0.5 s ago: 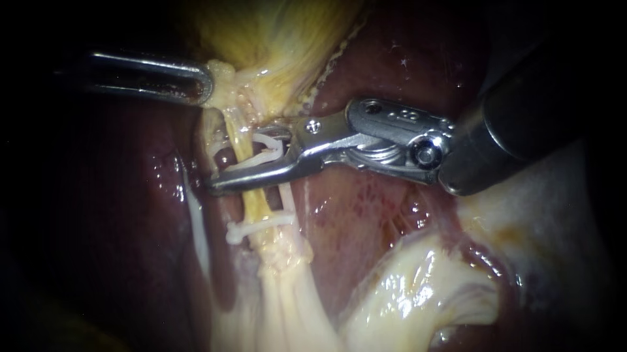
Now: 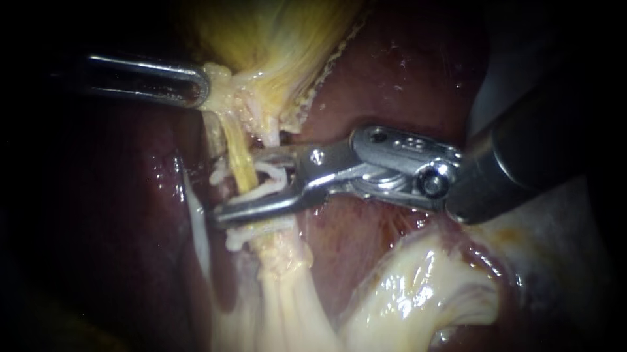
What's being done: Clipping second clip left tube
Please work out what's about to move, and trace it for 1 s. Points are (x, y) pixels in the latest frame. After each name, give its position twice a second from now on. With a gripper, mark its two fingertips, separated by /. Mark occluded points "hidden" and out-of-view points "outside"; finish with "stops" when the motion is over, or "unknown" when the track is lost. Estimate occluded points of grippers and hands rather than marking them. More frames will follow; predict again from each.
white surgical clip: (252, 185) (249, 240) (245, 231)
closed white surgical clip: (261, 232) (257, 257) (254, 251)
right gripper: (209, 218)/(216, 171) (212, 282)/(212, 226) (204, 251)/(204, 232)

